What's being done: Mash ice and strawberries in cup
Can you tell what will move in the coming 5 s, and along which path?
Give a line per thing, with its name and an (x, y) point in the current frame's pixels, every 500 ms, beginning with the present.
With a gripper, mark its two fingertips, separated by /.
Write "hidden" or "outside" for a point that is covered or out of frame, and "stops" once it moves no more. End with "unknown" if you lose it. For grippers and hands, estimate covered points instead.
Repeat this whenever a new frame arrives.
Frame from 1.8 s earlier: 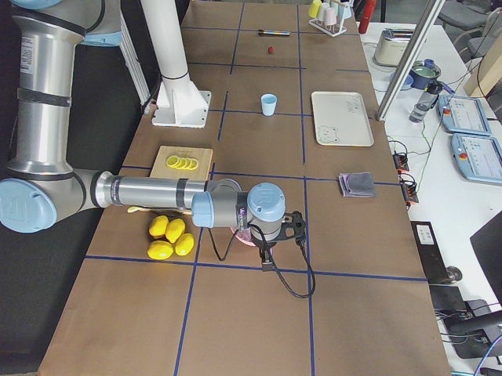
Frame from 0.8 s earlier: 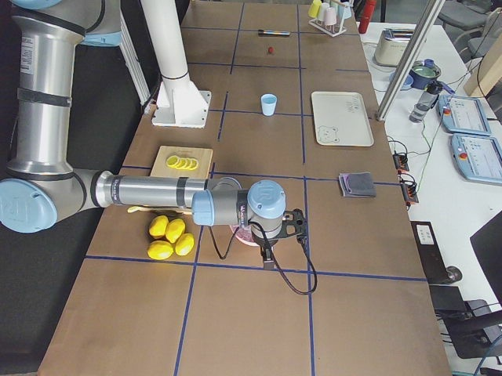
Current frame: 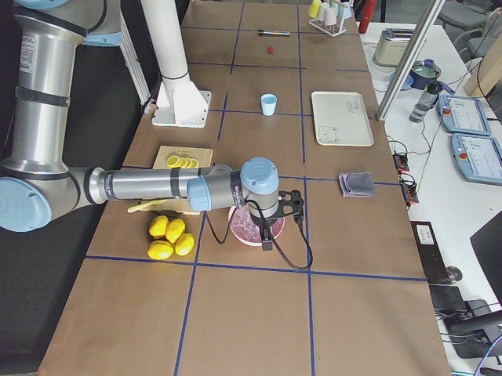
clear ice cube: (249, 223) (249, 223) (249, 223) (249, 223) (249, 223) (249, 223) (249, 223) (249, 223) (249, 223) (253, 208) (258, 190)
robot's right gripper: (266, 213)/(267, 239) (260, 199)/(260, 222) (252, 197)/(250, 217) (248, 205)/(245, 221) (245, 206)/(243, 222) (247, 210)/(245, 225) (248, 211)/(247, 225) (249, 212)/(248, 226) (248, 214)/(247, 226) (248, 216)/(248, 221) (244, 200)/(243, 206)

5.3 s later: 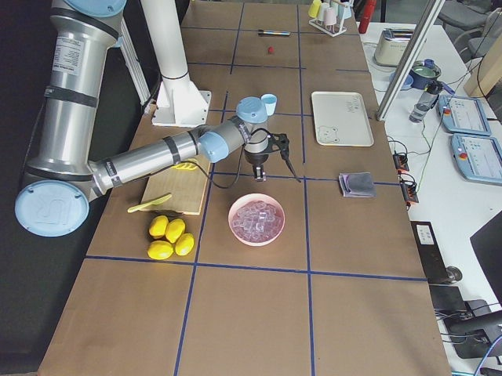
clear ice cube: (260, 179) (284, 130) (283, 101) (278, 95) (274, 95) (269, 96) hidden hidden hidden hidden hidden
robot's right gripper: (255, 182)/(255, 187) (281, 137)/(282, 142) (282, 99)/(283, 103) (273, 84)/(274, 88) (269, 88)/(269, 90) (267, 94)/(268, 96) (266, 95)/(266, 98) (267, 89)/(265, 98) (274, 90)/(272, 102) (280, 109)/(279, 124) (279, 152)/(281, 170)

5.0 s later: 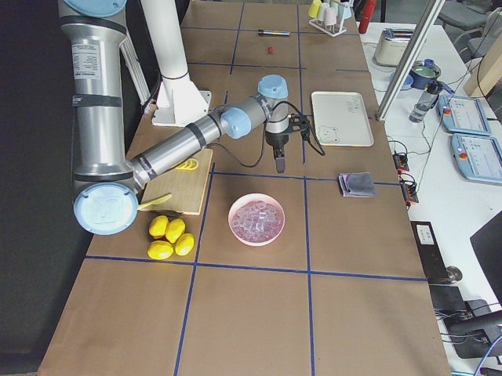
clear ice cube: (261, 227) (261, 227) (261, 227) (261, 227) (261, 227) (261, 227) (261, 227) (261, 227) (261, 226) (262, 221) (271, 205)
robot's right gripper: (278, 156)/(281, 174) (271, 191)/(273, 211) (265, 205)/(264, 223) (261, 214)/(260, 229) (260, 218)/(260, 231) (261, 220)/(260, 232) (260, 221)/(259, 233) (258, 222)/(258, 234) (259, 222)/(259, 231) (260, 219)/(260, 224) (261, 211)/(261, 216)

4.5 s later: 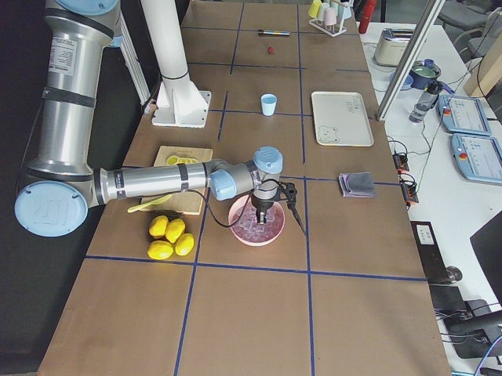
clear ice cube: (262, 222) (270, 205) (275, 182) (273, 143) (270, 104) (269, 96) (269, 96) (268, 96) hidden hidden hidden
robot's right gripper: (260, 219)/(260, 224) (260, 212)/(260, 217) (283, 174)/(284, 178) (285, 124)/(286, 128) (274, 98)/(274, 102) (265, 95)/(266, 98) (267, 96)/(267, 99) (268, 94)/(269, 97) (268, 91)/(269, 98) (268, 85)/(270, 98) (267, 91)/(268, 105)

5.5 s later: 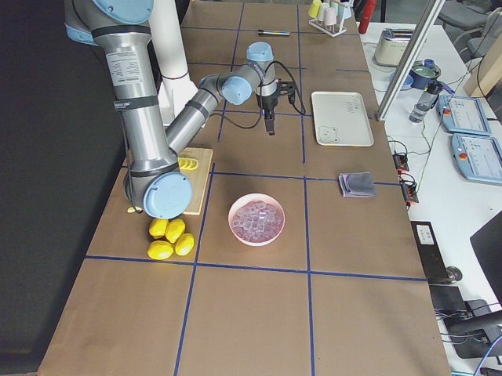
clear ice cube: (265, 220) (265, 220) (265, 220) (265, 220) (265, 220) (265, 220) (266, 220) (267, 221) (267, 218) (268, 213) (275, 176)
robot's right gripper: (272, 115)/(271, 130) (271, 148)/(273, 167) (269, 180)/(272, 201) (264, 198)/(267, 220) (263, 206)/(266, 225) (260, 207)/(264, 223) (261, 206)/(265, 220) (261, 209)/(265, 223) (261, 209)/(264, 221) (263, 209)/(264, 214) (263, 189)/(265, 194)

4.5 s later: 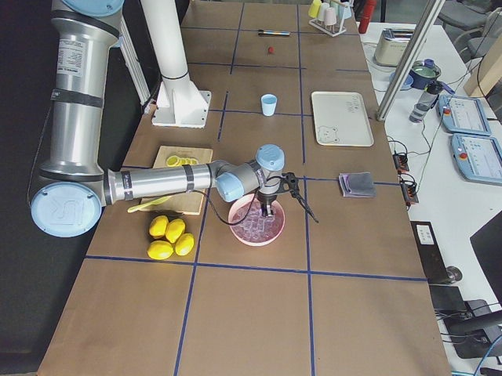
clear ice cube: (267, 215) (275, 177) (282, 140) (280, 120) (274, 106) (270, 96) hidden hidden hidden hidden hidden
robot's left gripper: outside outside outside outside outside outside outside outside (280, 4)/(279, 9) (275, 22)/(275, 27) (269, 37)/(270, 44)
robot's right gripper: (263, 209)/(264, 214) (263, 190)/(264, 195) (279, 150)/(280, 154) (277, 110)/(278, 113) (272, 96)/(272, 99) (270, 94)/(270, 97) (270, 89)/(271, 97) (272, 84)/(273, 96) (289, 88)/(290, 101) (303, 110)/(308, 126) (306, 133)/(314, 150)

